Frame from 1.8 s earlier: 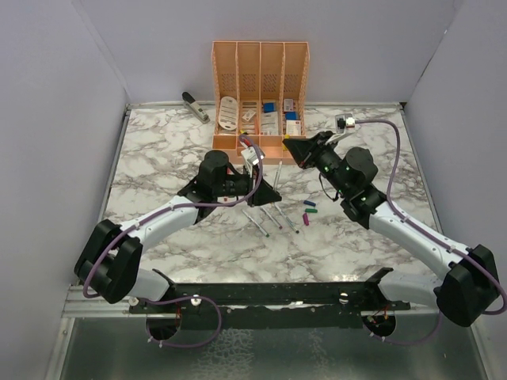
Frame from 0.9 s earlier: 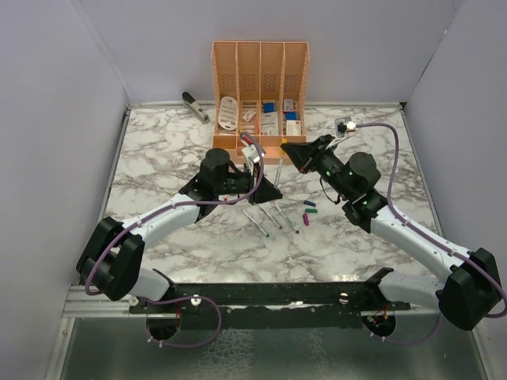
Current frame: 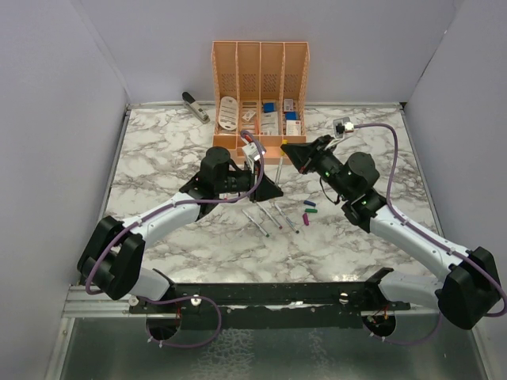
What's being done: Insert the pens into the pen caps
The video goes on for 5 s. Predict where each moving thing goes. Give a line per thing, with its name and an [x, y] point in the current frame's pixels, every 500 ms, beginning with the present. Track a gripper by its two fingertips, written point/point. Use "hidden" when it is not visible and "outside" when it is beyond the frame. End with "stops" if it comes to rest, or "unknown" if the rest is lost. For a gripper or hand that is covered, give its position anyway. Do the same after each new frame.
white pen with yellow end: [278, 177] [277, 176] [277, 175] [273, 176] [267, 176] [257, 151] [244, 160] [241, 175] [241, 184] [242, 187] [243, 188]
yellow pen cap: [284, 145] [282, 149] [281, 151] [277, 155] [272, 156] [258, 131] [246, 142] hidden hidden hidden [245, 173]
robot's left gripper: [283, 191]/[283, 192] [282, 189]/[283, 191] [282, 186]/[283, 187] [276, 188]/[278, 189] [271, 189]/[272, 189] [260, 162]/[262, 163] [247, 177]/[249, 178] [240, 198]/[241, 198] [241, 198]/[243, 198] [237, 197]/[244, 197] [238, 190]/[244, 190]
robot's right gripper: [283, 145]/[284, 145] [283, 148]/[284, 148] [281, 152]/[282, 152] [276, 157]/[277, 157] [272, 160]/[273, 160] [266, 189]/[267, 189] [266, 172]/[267, 172] [275, 169]/[276, 168] [277, 171]/[278, 170] [278, 173]/[279, 173] [276, 177]/[277, 176]

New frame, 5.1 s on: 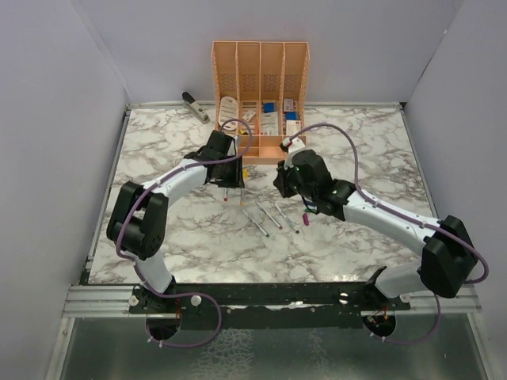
white pen with green end: [255, 222] [255, 222] [255, 222] [255, 222] [255, 222] [276, 189] [291, 162] [285, 162] stops
robot's left gripper: [237, 186]/[244, 186] [224, 190]/[231, 190] [220, 193]/[227, 192] [219, 192]/[226, 191] [220, 192]/[227, 191] [224, 188]/[231, 187] [254, 175]/[259, 177] [278, 168]/[282, 172] stops
robot's right gripper: [274, 182]/[275, 181] [263, 212]/[265, 211] [249, 221]/[257, 214] [249, 223]/[256, 217] [252, 223]/[253, 222] [254, 204]/[255, 203] [293, 160]/[294, 160] [284, 161]/[285, 161] stops

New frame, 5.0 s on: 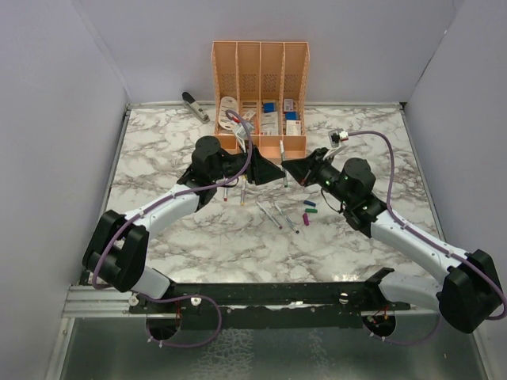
white pen with green end: [284, 163] [283, 162] [280, 163] [280, 164] [281, 168] [275, 171] [269, 173] [265, 172] [261, 170] [259, 168] [257, 167]
robot's left gripper: [282, 170]/[285, 173] [282, 170]/[286, 173] [283, 171]/[286, 174] [285, 172]/[286, 172] [285, 177]/[286, 177] [275, 182]/[275, 182] [274, 182]/[274, 183] [271, 182]/[271, 182] [266, 179]/[267, 179] [263, 176]/[264, 177] [262, 176]/[263, 176]
robot's right gripper: [283, 162]/[284, 162] [282, 161]/[283, 161] [279, 162]/[280, 162] [279, 162]/[280, 162] [288, 162]/[293, 161] [316, 145]/[334, 144] [319, 188]/[326, 186] [310, 207]/[318, 203] [311, 212]/[320, 208] stops

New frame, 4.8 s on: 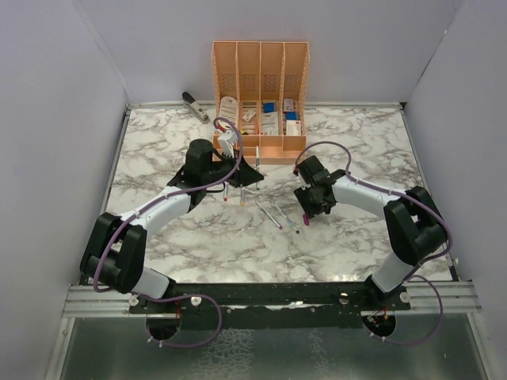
white pen with green end: [257, 167] [257, 167] [256, 167] [256, 166] [257, 167] [257, 168] [257, 168] [258, 169] [265, 176] [271, 179] [272, 177]
green pen cap: hidden [311, 211] [311, 211] [310, 212] hidden hidden [303, 203] hidden [283, 138] [279, 140] [277, 143]
robot's left gripper: [262, 176]/[263, 176] [262, 175]/[262, 175] [261, 175]/[261, 175] [260, 174]/[261, 175] [261, 176]/[261, 176] [262, 176]/[262, 176] [261, 176]/[262, 176] [262, 176]/[262, 176] [271, 187]/[271, 187] [275, 187]/[275, 187] [275, 186]/[276, 186]
robot's right gripper: [310, 216]/[321, 210] [304, 209]/[316, 203] [302, 209]/[314, 203] [299, 212]/[309, 208] [302, 213]/[310, 211] [305, 214]/[307, 213] [307, 217]/[309, 217] [299, 173]/[301, 173] [287, 137]/[289, 136] [277, 138]/[279, 138] [276, 142]/[277, 141]

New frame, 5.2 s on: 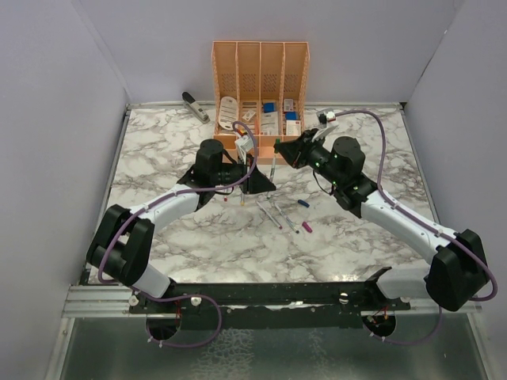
white pen with green end: [272, 177] [273, 176] [273, 175] [273, 176] [273, 176] [273, 176] [273, 176] [273, 175] [271, 175] [264, 176] [257, 175]
green pen cap: [276, 145] [276, 149] [276, 150] [279, 145] [280, 144] [277, 146] [276, 148] [276, 151] [274, 154] [266, 156] [257, 155]
robot's left gripper: [275, 186]/[276, 186] [276, 185]/[277, 186] [277, 184]/[277, 185] [276, 186]/[277, 186] [276, 186]/[276, 186] [276, 186]/[276, 186] [276, 186]/[276, 186] [276, 185]/[276, 185] [277, 183]/[277, 183] [268, 182]/[269, 182] [264, 180]/[264, 180]
robot's right gripper: [276, 145]/[278, 144] [275, 149]/[277, 149] [275, 150]/[277, 149] [279, 142]/[281, 142] [280, 142]/[282, 141] [277, 145]/[278, 144] [276, 148]/[278, 147] [275, 153]/[277, 152] [274, 157]/[276, 156] [264, 160]/[266, 159] [257, 155]/[259, 155]

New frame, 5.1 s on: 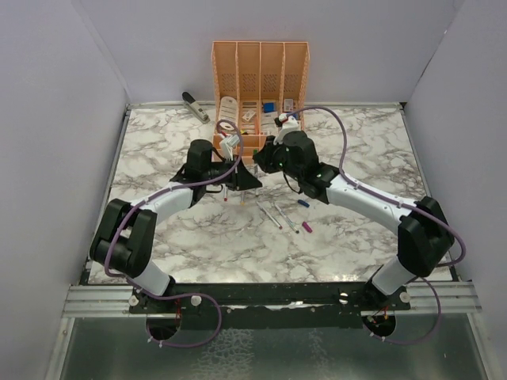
white pen with green end: [256, 175] [253, 168] [246, 171] [241, 181] [234, 180] [235, 181] [239, 185] stops
green pen cap: [255, 154] [253, 149] [247, 154] [243, 165] hidden hidden [242, 170] stops
robot's left gripper: [261, 183]/[262, 183] [257, 175]/[258, 175] [248, 187]/[248, 187] [242, 189]/[243, 189] [234, 189]/[236, 189] [233, 189]/[237, 189] [233, 189]/[238, 189] [235, 179]/[241, 179] [233, 185]/[239, 184] stops
robot's right gripper: [254, 157]/[256, 157] [254, 168]/[259, 167] [263, 159]/[270, 157] [268, 165]/[274, 164] [270, 171]/[276, 170] [270, 171]/[276, 170] [270, 172]/[277, 170] [276, 200]/[282, 197] [265, 210]/[272, 206] [261, 211]/[268, 206] [261, 212]/[266, 209]

